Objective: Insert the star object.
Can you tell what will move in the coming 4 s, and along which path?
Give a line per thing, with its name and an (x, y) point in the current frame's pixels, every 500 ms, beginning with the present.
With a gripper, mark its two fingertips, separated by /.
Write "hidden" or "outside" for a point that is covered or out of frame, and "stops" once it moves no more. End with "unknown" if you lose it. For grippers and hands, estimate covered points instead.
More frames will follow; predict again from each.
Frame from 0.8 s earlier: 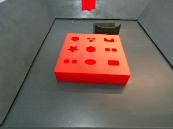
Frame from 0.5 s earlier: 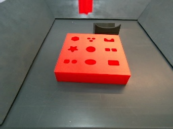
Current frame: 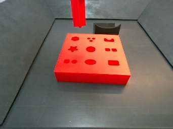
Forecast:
red star peg: (78, 11) (78, 15) (76, 19) (73, 23) (71, 28) (71, 32) (72, 37) (72, 40) (72, 44)
robot gripper: outside (70, 4)/(83, 5) (68, 10)/(80, 12) (66, 16)/(78, 19) (64, 22)/(76, 25) (65, 27)/(76, 29) (65, 31)/(76, 34) (66, 35)/(76, 37) (66, 38)/(77, 41)

